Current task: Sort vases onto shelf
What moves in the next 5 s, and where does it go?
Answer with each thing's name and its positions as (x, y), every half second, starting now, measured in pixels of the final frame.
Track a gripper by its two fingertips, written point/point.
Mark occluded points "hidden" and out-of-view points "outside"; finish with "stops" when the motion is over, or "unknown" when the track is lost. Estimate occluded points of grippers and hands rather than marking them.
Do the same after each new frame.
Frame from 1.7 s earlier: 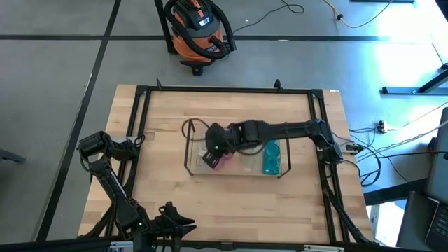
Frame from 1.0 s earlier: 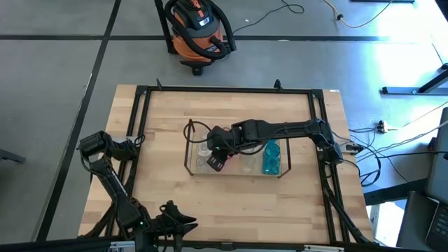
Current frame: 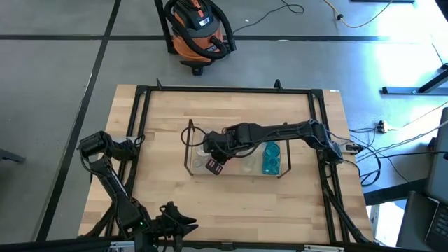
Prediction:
robot's right gripper: (216, 159)/(218, 156) (213, 162)/(217, 156) (206, 163)/(211, 155) (209, 161)/(212, 157) (211, 162)/(214, 158) (219, 161)/(220, 160) (214, 163)/(220, 154) (209, 158)/(215, 149) (210, 157)/(215, 149) (212, 157)/(215, 153) (214, 164)/(216, 159)

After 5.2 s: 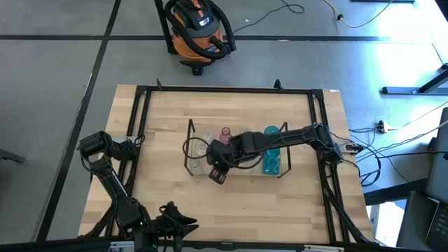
robot's left gripper: (198, 221)/(199, 225) (198, 221)/(199, 225) (198, 221)/(199, 225) (199, 219)/(200, 224) (199, 219)/(201, 223) (198, 209)/(199, 213) (190, 171)/(191, 173) (191, 176)/(191, 177) (186, 181)/(186, 181) stops
robot's right gripper: (217, 167)/(220, 162) (224, 163)/(227, 159) (224, 165)/(228, 160) (224, 165)/(230, 157) (226, 162)/(231, 154) (222, 157)/(228, 150) (202, 181)/(202, 170) (196, 177)/(195, 167) (193, 172)/(191, 164) (194, 170)/(193, 166) (197, 167)/(197, 163)

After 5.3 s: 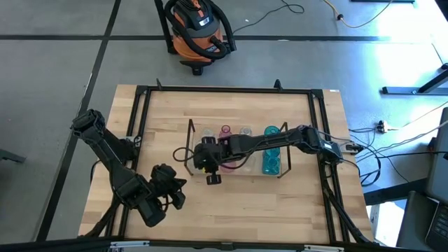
robot's left gripper: (187, 181)/(187, 181) (186, 182)/(186, 182) (187, 181)/(187, 181) (183, 175)/(183, 175) (183, 176)/(183, 176) (178, 173)/(178, 173) (184, 169)/(184, 169) (187, 166)/(187, 166) (198, 163)/(198, 163) (188, 155)/(188, 155) (166, 127)/(166, 127)
robot's right gripper: (202, 167)/(202, 163) (200, 165)/(200, 164) (202, 164)/(202, 164) (192, 162)/(192, 162) (192, 160)/(192, 160) (194, 159)/(194, 159) (197, 164)/(197, 164) (201, 156)/(201, 156) (209, 154)/(209, 154) (216, 144)/(216, 144) (252, 144)/(252, 144)

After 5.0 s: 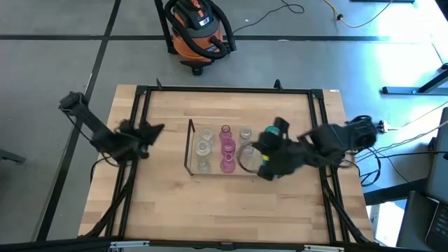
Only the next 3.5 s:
robot's left gripper: (166, 127)/(166, 127) (180, 109)/(180, 109) (161, 109)/(161, 109) (168, 114)/(168, 114) (174, 120)/(174, 120) stops
robot's right gripper: (252, 144)/(252, 144) (270, 124)/(270, 124) (303, 109)/(303, 109) (309, 107)/(309, 107) (301, 115)/(301, 115) stops

